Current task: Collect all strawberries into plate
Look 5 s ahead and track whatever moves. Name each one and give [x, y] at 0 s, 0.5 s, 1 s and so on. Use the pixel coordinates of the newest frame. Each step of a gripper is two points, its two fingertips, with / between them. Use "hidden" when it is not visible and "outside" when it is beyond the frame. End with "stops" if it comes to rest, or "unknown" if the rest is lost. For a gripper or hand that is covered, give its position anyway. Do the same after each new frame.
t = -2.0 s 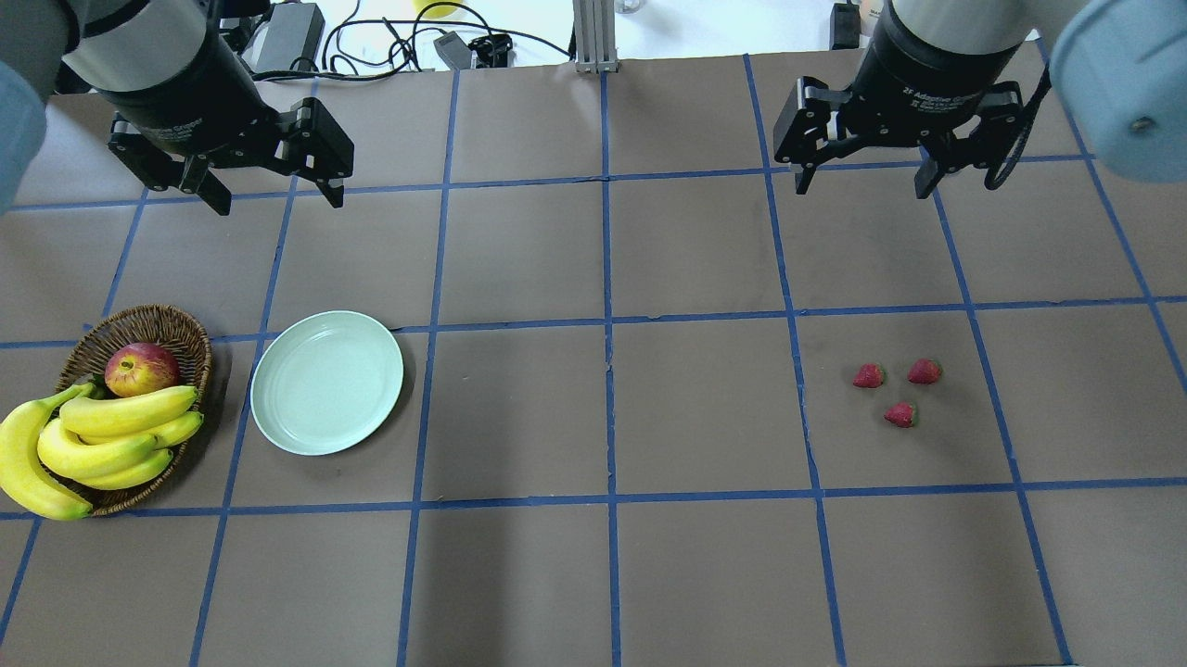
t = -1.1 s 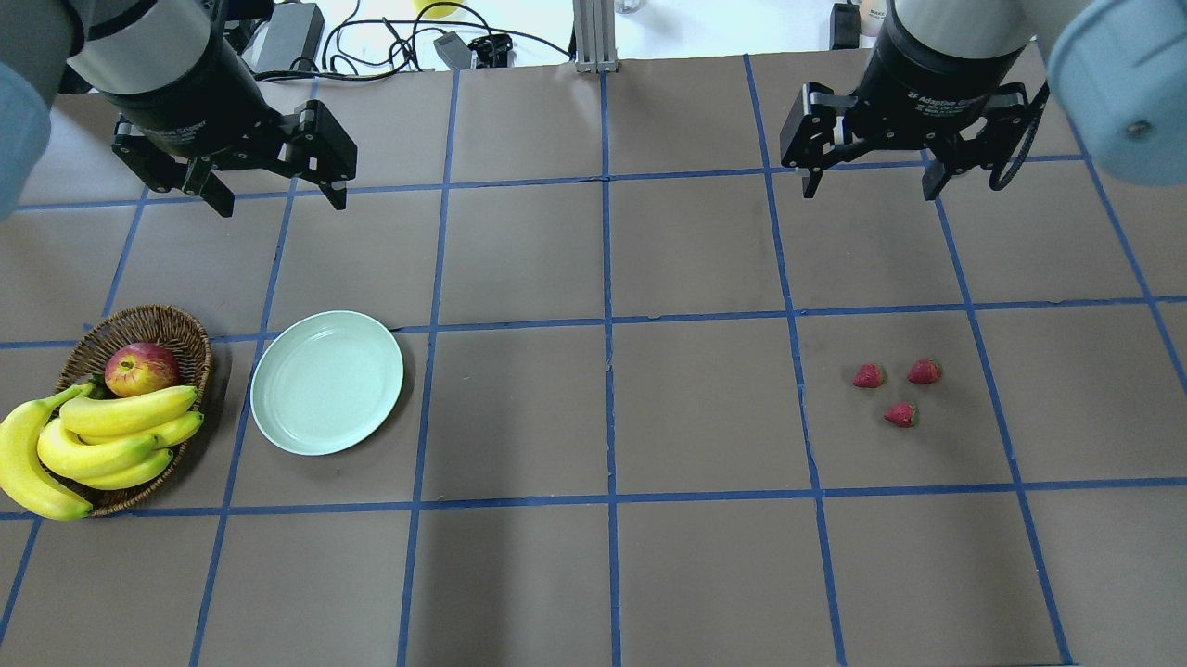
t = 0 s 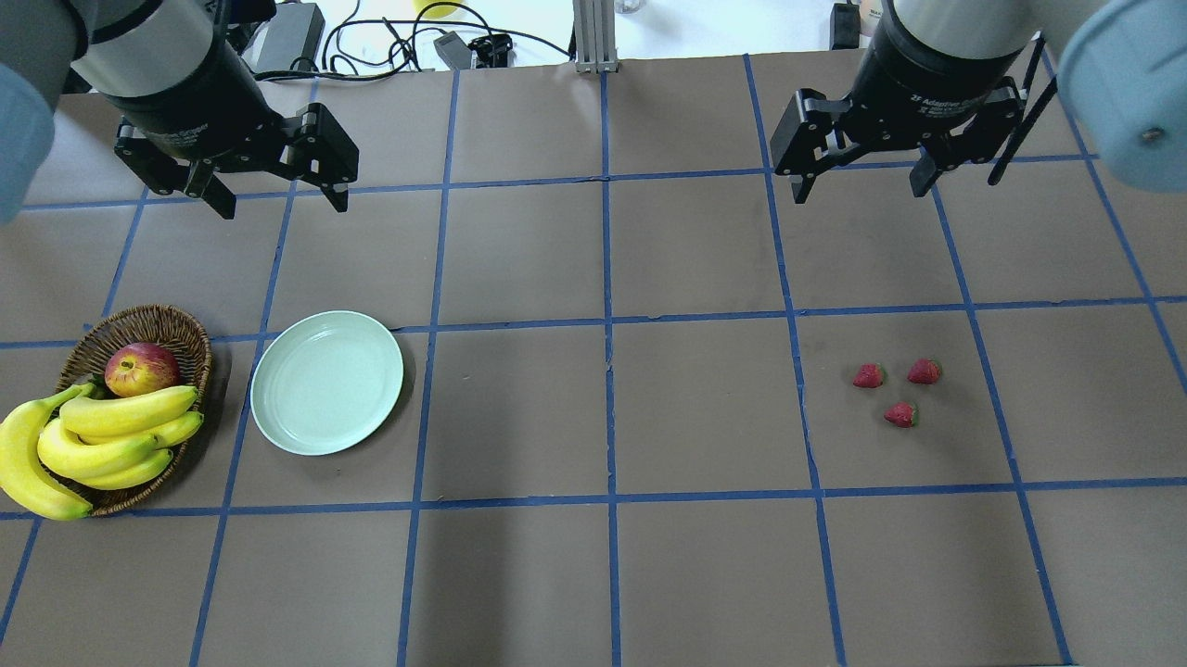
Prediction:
red strawberry: [868, 376] [868, 376] [868, 376] [868, 376] [868, 376] [852, 364] [835, 352] [774, 345] [662, 345] [604, 345] [593, 346]
robot's right gripper: [802, 193]/[910, 189] [810, 239]/[914, 234] [835, 308]/[913, 303] [835, 357]/[902, 352] [825, 375]/[887, 370] [834, 395]/[889, 389] [841, 388]/[869, 387] [753, 352]/[781, 356] [635, 359]/[662, 369] [564, 352]/[590, 363] [553, 344]/[609, 363]

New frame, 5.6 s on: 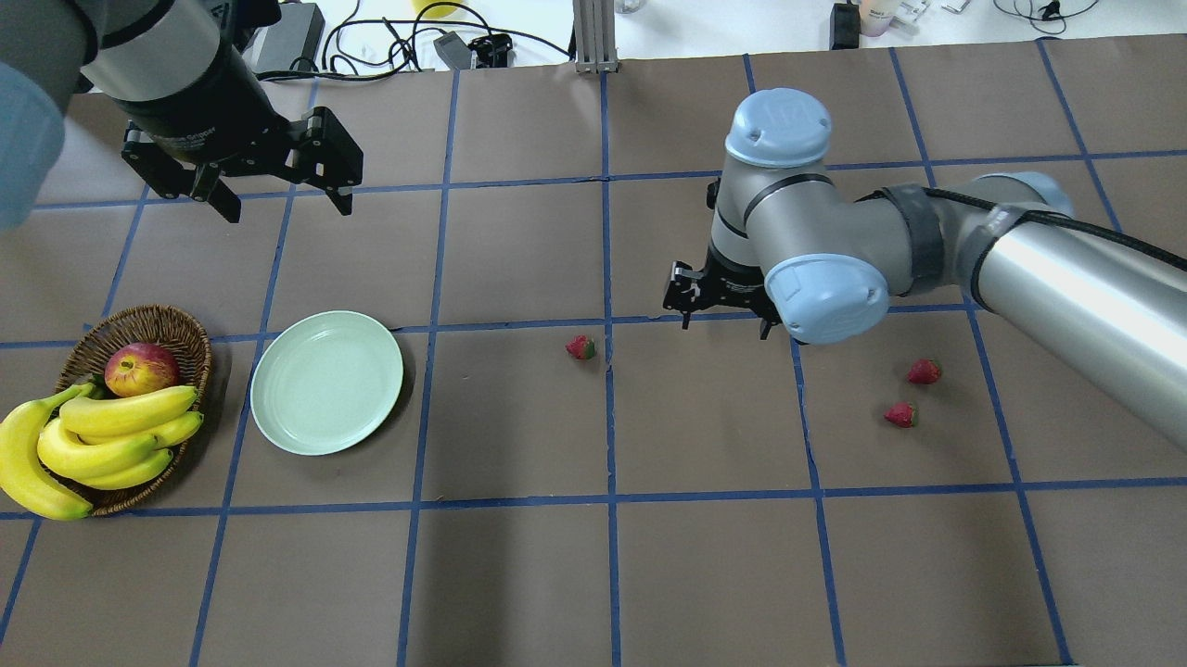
red strawberry: [581, 346] [581, 346] [581, 346] [581, 346] [581, 346] [582, 343] [576, 324] [496, 292] [394, 294] [356, 319] [318, 343]
red strawberry: [924, 372] [924, 372] [924, 372] [926, 371] [929, 369] [893, 353] [798, 362] [682, 379] [604, 385] [582, 384] [561, 384]
robot's left gripper: [246, 214]/[348, 205] [386, 214]/[473, 192] [489, 292]/[554, 253] [536, 332]/[586, 288] [553, 359]/[599, 318] [568, 354]/[594, 330] [576, 335]/[592, 321] [488, 285]/[508, 273] [357, 298]/[380, 296] [323, 329]/[345, 330] [306, 318]/[360, 321]
robot's right gripper: [686, 328]/[757, 338] [796, 326]/[866, 323] [886, 343]/[954, 339] [886, 382]/[944, 380] [908, 380]/[935, 379] [881, 360]/[909, 359] [783, 370]/[812, 373] [665, 391]/[693, 398] [559, 386]/[585, 396] [534, 389]/[565, 401] [599, 349]/[665, 366]

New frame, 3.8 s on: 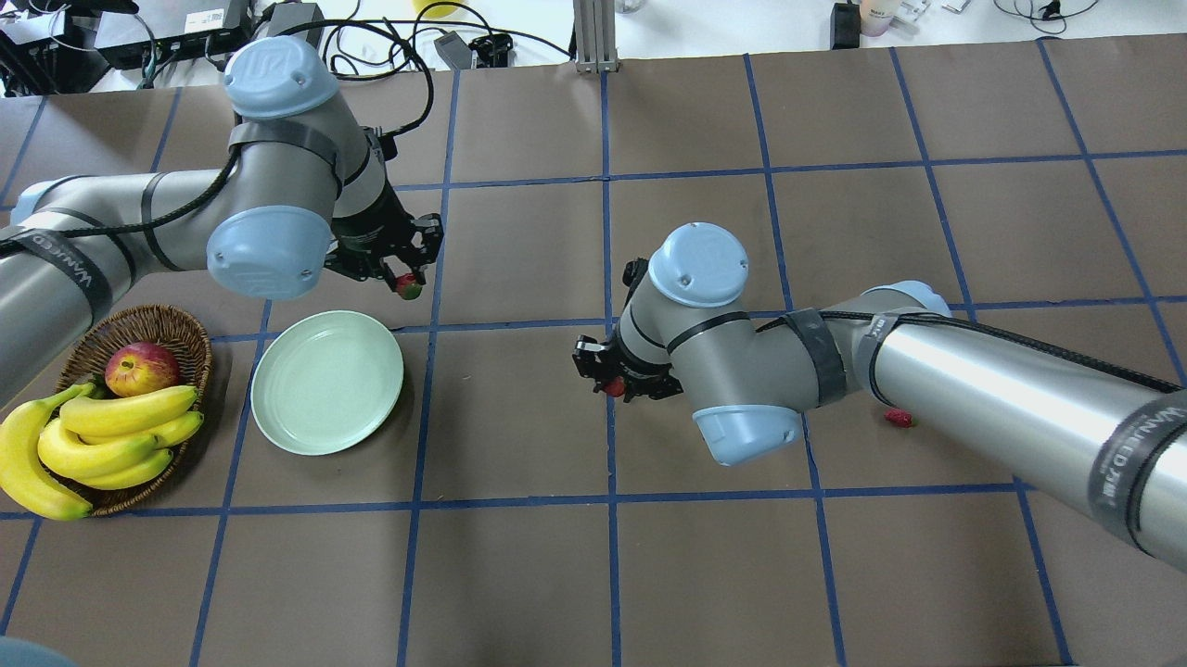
red strawberry: [408, 285] [370, 310] [332, 334] [303, 351] [300, 349] [299, 348] hidden hidden hidden hidden hidden
red strawberry: [612, 385] [590, 385] [568, 384] [553, 384] [553, 384] [553, 384] [553, 384] [553, 383] [550, 380] [485, 365] [419, 351]
red strawberry: [900, 415] [900, 415] [900, 415] [900, 415] [900, 415] [900, 415] [903, 417] [876, 394] [790, 365] [703, 371] [616, 377]
robot's left gripper: [397, 286]/[420, 280] [326, 321]/[348, 321] [313, 329]/[355, 331] [346, 294]/[415, 293] [475, 329]/[536, 294] [503, 372]/[555, 332] [517, 395]/[565, 355] [530, 395]/[568, 363] [547, 386]/[565, 372] [486, 339]/[507, 327] [380, 322]/[404, 319]
robot's right gripper: [593, 391]/[620, 400] [535, 389]/[561, 399] [558, 366]/[619, 385] [703, 342]/[772, 350] [843, 376]/[914, 371] [872, 415]/[938, 412] [880, 425]/[917, 424] [866, 400]/[894, 401] [771, 371]/[799, 375] [665, 378]/[691, 388] [560, 374]/[584, 386]

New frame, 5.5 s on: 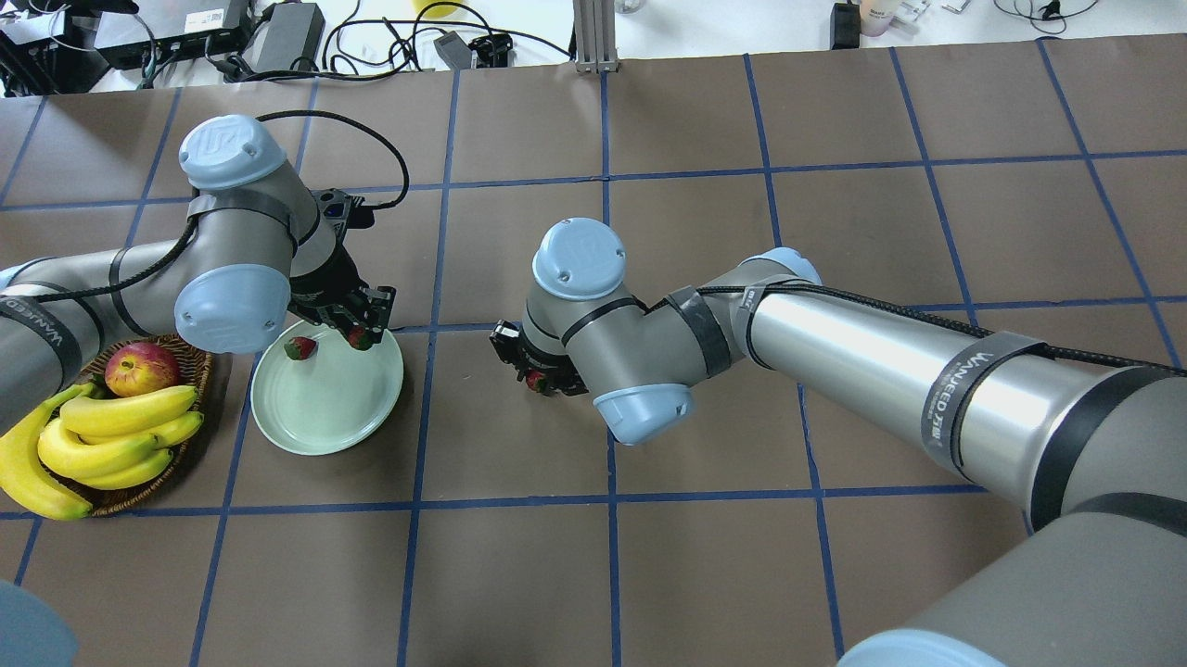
red strawberry: [538, 382] [545, 375] [545, 374] [545, 374] [545, 374] [546, 374] [540, 362] [508, 332] hidden hidden hidden
robot's left gripper: [355, 336]/[378, 336] [345, 333]/[383, 336] [342, 323]/[408, 323] [444, 342]/[509, 319] [506, 372]/[564, 340] [520, 382]/[572, 356] [543, 379]/[562, 370] [485, 331]/[506, 323] [351, 328]/[373, 325] [305, 359]/[328, 360] [288, 319]/[347, 319]
robot's right gripper: [520, 381]/[544, 394] [565, 342]/[630, 359] [693, 256]/[766, 272] [765, 201]/[853, 211] [782, 157]/[886, 167] [790, 176]/[895, 176] [802, 188]/[907, 178] [806, 170]/[910, 158] [800, 172]/[903, 164] stops

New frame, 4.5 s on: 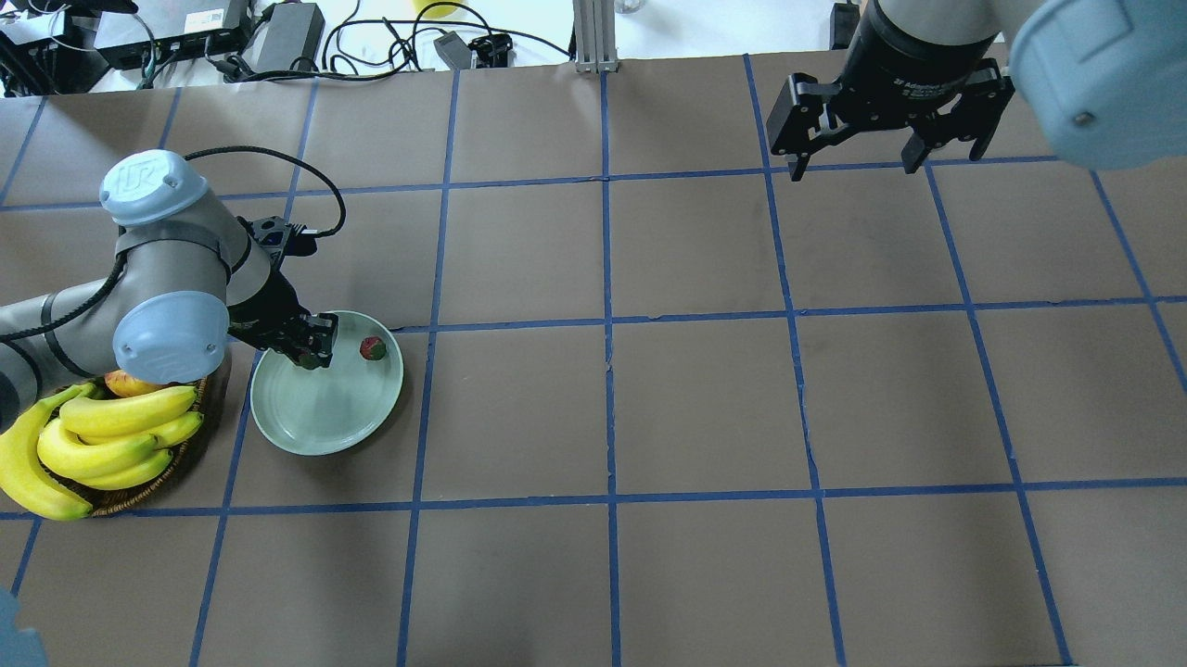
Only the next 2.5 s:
robot's left gripper: [305, 359]/[328, 360] [288, 319]/[347, 319] [268, 229]/[354, 230] [249, 193]/[347, 190] [247, 190]/[348, 185] [231, 202]/[334, 195]
robot's right gripper: [797, 172]/[901, 167] [799, 173]/[903, 168] [835, 158]/[941, 154] [849, 154]/[954, 156] [839, 166]/[943, 167] [802, 182]/[903, 175]

